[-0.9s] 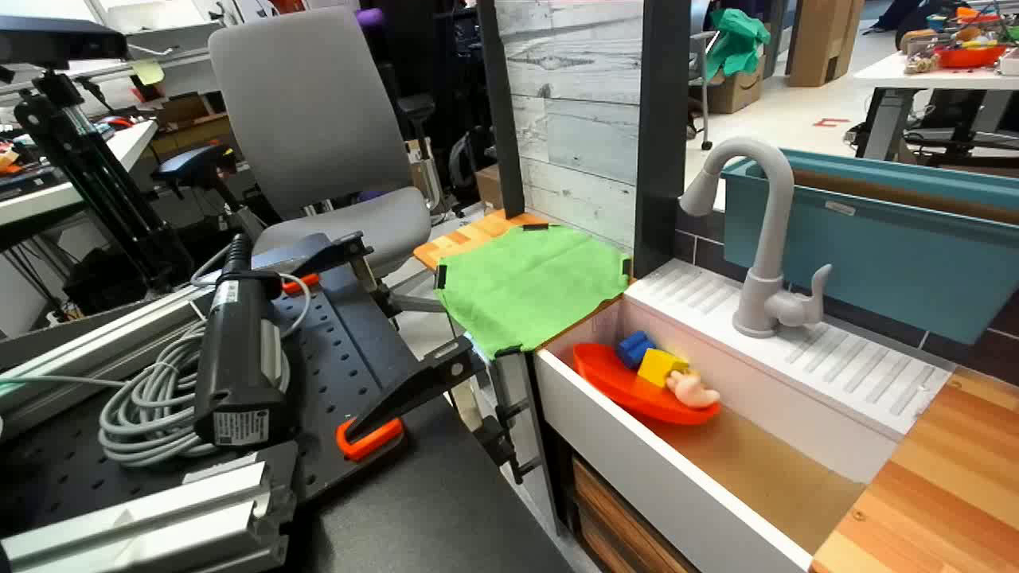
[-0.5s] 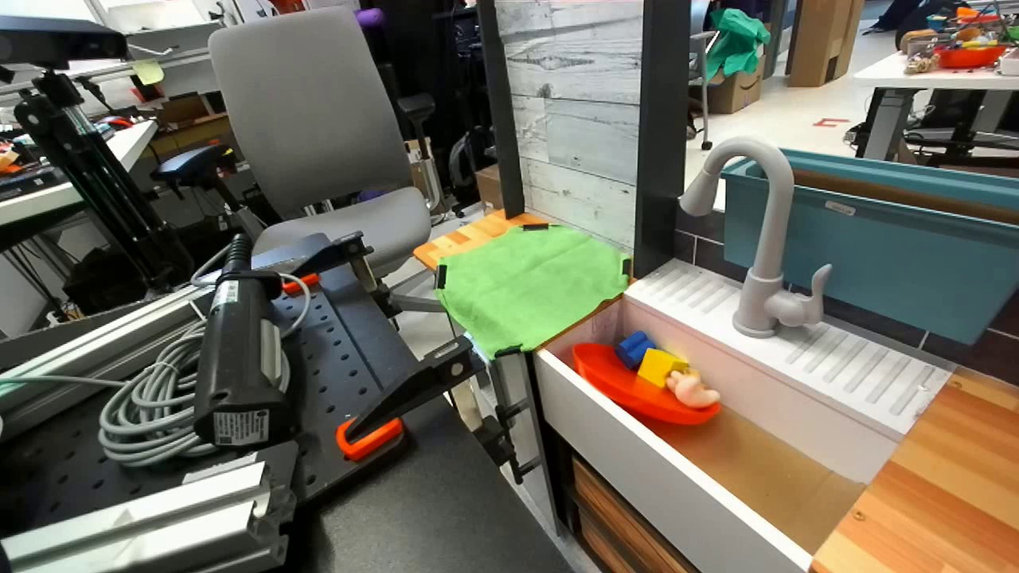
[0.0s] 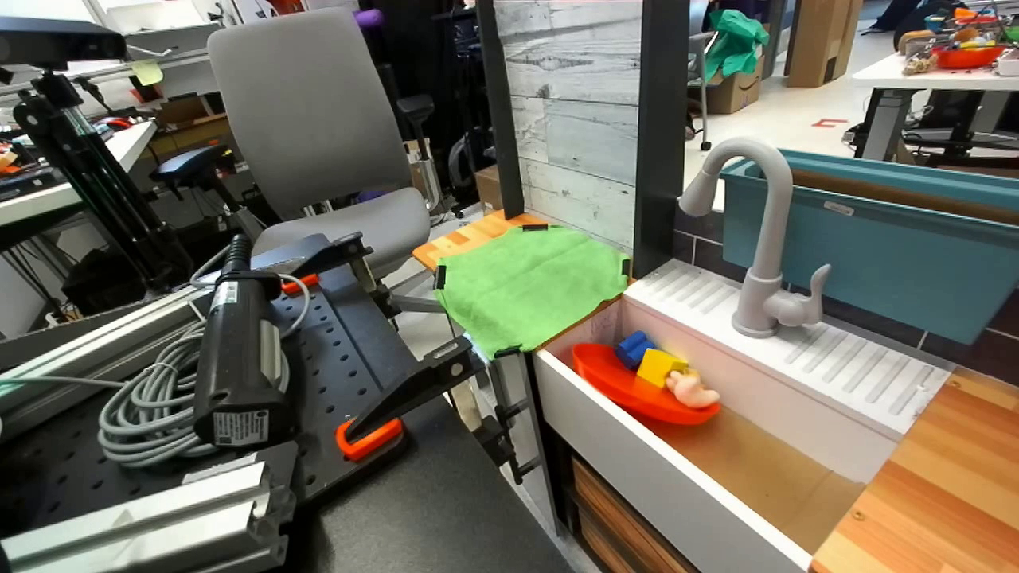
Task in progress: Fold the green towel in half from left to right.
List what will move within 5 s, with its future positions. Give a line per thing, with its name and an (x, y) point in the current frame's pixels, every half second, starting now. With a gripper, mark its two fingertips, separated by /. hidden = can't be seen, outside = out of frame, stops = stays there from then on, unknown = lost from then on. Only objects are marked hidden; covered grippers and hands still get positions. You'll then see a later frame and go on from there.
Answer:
gripper: outside (487, 123)/(427, 141) (491, 194)/(447, 193) (503, 195)/(466, 188) (505, 200)/(470, 190) (514, 197)/(490, 174) (525, 212)/(506, 186) (531, 226)/(515, 199) (532, 234)/(517, 209) (533, 235)/(523, 216) (533, 229)/(531, 225)

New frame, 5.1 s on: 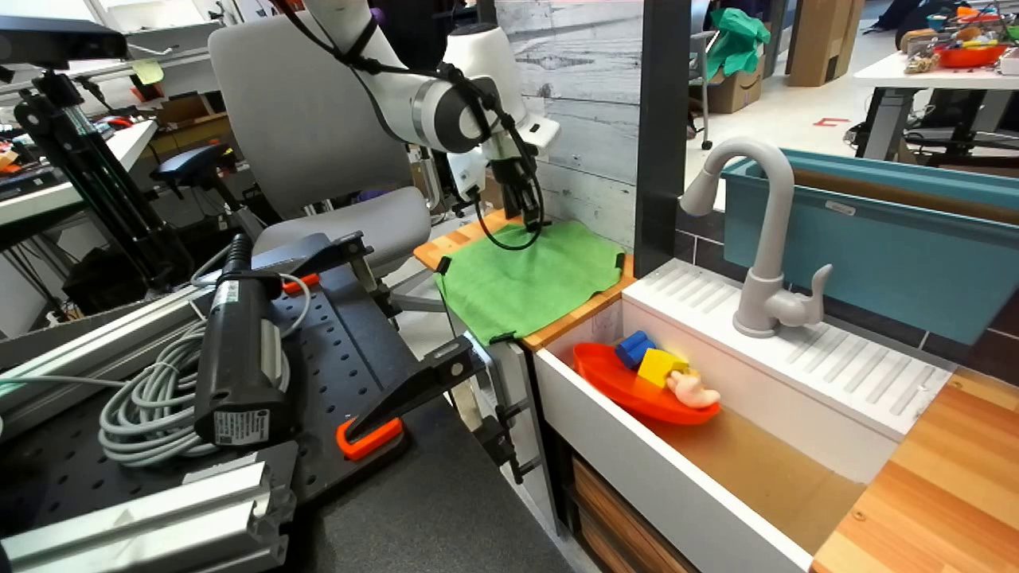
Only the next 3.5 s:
green towel: (527, 279) (522, 274) (516, 269) (511, 265) (512, 273) (513, 280) stops
gripper: (533, 229)/(532, 226) (527, 227)/(527, 226) (509, 215)/(508, 214) (508, 199)/(507, 198) (519, 211)/(518, 210) (517, 252)/(516, 251) (508, 286)/(504, 280) (514, 283)/(500, 259)

